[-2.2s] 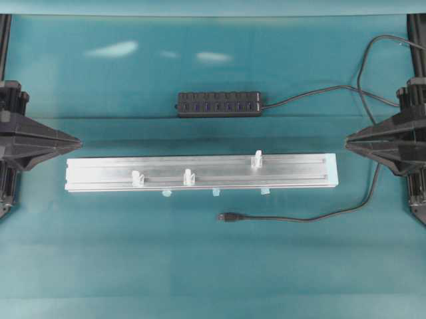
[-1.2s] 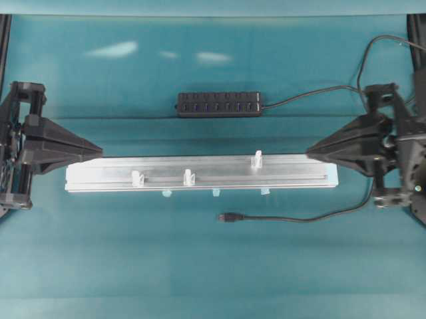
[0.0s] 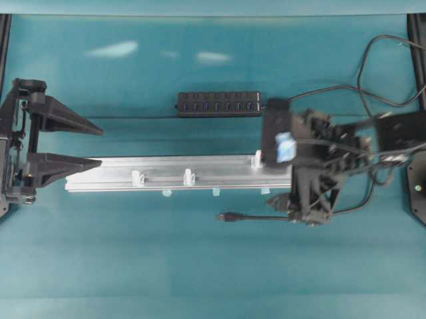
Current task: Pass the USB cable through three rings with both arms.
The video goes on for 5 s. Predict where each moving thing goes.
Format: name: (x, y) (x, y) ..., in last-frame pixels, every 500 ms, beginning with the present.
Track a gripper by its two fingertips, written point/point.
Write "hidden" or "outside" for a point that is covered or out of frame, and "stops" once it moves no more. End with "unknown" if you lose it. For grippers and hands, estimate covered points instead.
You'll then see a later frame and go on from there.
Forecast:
robot's right gripper: (268, 202)/(271, 158) (255, 217)/(257, 176) (255, 206)/(255, 205) (250, 215)/(251, 200) (250, 228)/(251, 194) (245, 234)/(247, 203) (249, 233)/(252, 204) (247, 230)/(248, 201) (247, 230)/(247, 201) (248, 222)/(248, 214) (247, 220)/(247, 219)

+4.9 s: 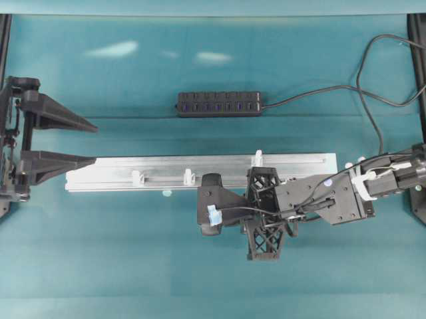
black USB cable: (347, 150) (347, 150) (350, 141) (362, 128) (371, 116) (369, 115) (363, 116) (361, 116) (356, 118) stops
robot's left gripper: (95, 125)/(93, 163) (94, 124)/(92, 162) (94, 123)/(92, 161) (94, 122)/(92, 160) (93, 121)/(91, 160) (93, 117)/(91, 155) (92, 115)/(91, 154) (93, 115)/(92, 153) (101, 116)/(100, 154) (134, 115)/(137, 153) (180, 117)/(186, 153)
robot's right gripper: (247, 220)/(247, 219) (248, 220)/(248, 219) (258, 199)/(258, 198) (293, 164)/(293, 163) (323, 143)/(323, 142) (306, 152)/(306, 151) (285, 154)/(285, 154) (280, 154)/(280, 153) (268, 158)/(268, 157) stops

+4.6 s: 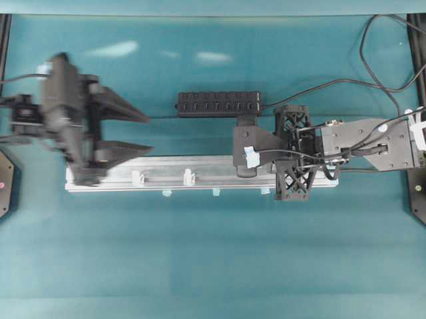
black USB cable: (355, 118) (355, 118) (354, 118) (354, 118) (353, 118) (353, 118) (353, 118) (353, 118) (351, 118) (346, 118) (342, 118)
robot's left gripper: (145, 114)/(149, 153) (189, 119)/(195, 154) (212, 124)/(218, 157) (228, 144)/(230, 179) (245, 146)/(247, 180) (242, 142)/(245, 175) (245, 148)/(247, 167) (246, 154)/(247, 164) (244, 154)/(245, 165) (236, 152)/(237, 162) (226, 150)/(227, 161)
robot's right gripper: (267, 160)/(267, 159) (268, 161)/(268, 160) (265, 161)/(265, 160) (265, 161)/(265, 160) (264, 160)/(264, 159) (262, 161)/(262, 160) (262, 161)/(262, 160) (261, 161)/(261, 160) (263, 167)/(264, 153) (263, 175)/(267, 142) (256, 168)/(260, 134)

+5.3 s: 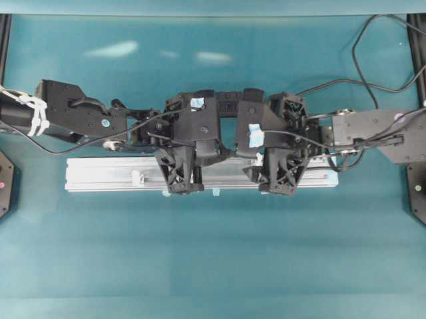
black USB cable: (339, 118) (339, 118) (338, 118) (337, 119) (335, 120) (329, 123) (323, 125) (318, 126) (313, 126) (309, 127) (307, 127)
robot's left gripper: (226, 147)/(227, 158) (226, 147)/(227, 158) (224, 147)/(224, 158) (221, 141)/(223, 164) (196, 130)/(198, 166) (140, 119)/(142, 157) (129, 120)/(131, 158) (123, 120)/(125, 158) (122, 120)/(125, 158) (131, 130)/(133, 167) (151, 148)/(151, 184)
robot's right gripper: (245, 168)/(249, 133) (234, 167)/(237, 139) (233, 155)/(233, 153) (231, 156)/(231, 155) (229, 159)/(229, 158) (226, 166)/(226, 165) (218, 180)/(218, 179) (212, 177)/(212, 176) (202, 179)/(202, 177) (197, 183)/(198, 182) (196, 182)/(196, 181)

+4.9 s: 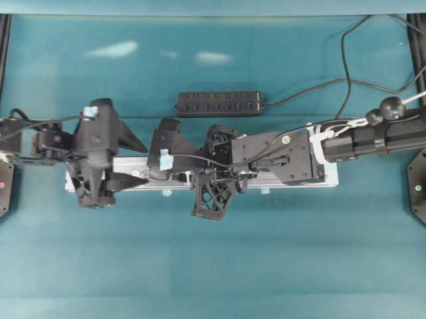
black USB cable: (308, 127) (307, 127) (306, 127) (306, 127) (306, 127) (306, 127) (306, 127) (304, 127) (300, 127) (295, 127) (293, 128)
robot's left gripper: (147, 147)/(147, 183) (161, 153)/(161, 187) (172, 156)/(172, 190) (171, 155)/(172, 189) (173, 158)/(174, 190) (183, 167)/(183, 184) (182, 171)/(182, 182) (180, 171)/(181, 181) (172, 169)/(172, 180) (158, 168)/(158, 179) (156, 166)/(156, 178)
robot's right gripper: (196, 183)/(196, 182) (196, 182)/(196, 181) (193, 182)/(193, 181) (194, 182)/(194, 181) (191, 182)/(192, 181) (191, 182)/(191, 181) (191, 182)/(191, 181) (188, 190)/(193, 173) (197, 197)/(207, 163) (184, 187)/(191, 151) (169, 185)/(175, 151)

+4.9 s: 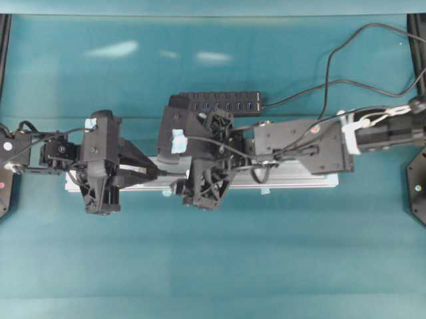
black USB cable: (293, 128) (293, 128) (293, 128) (293, 128) (294, 128) (291, 128) (286, 130) (281, 131) (277, 132) stops
robot's left gripper: (156, 166)/(156, 177) (156, 166)/(156, 178) (156, 166)/(156, 178) (155, 157)/(155, 185) (125, 150)/(124, 188) (81, 144)/(80, 183) (82, 145)/(81, 183) (76, 144)/(76, 182) (81, 146)/(80, 184) (93, 153)/(94, 188) (115, 158)/(117, 192)
robot's right gripper: (172, 183)/(179, 149) (161, 179)/(164, 162) (161, 174)/(162, 173) (166, 175)/(166, 174) (166, 175)/(166, 174) (164, 176)/(164, 174) (157, 181)/(157, 179) (149, 179)/(149, 178) (142, 177)/(142, 176) (139, 177)/(139, 176) (138, 177)/(138, 175)

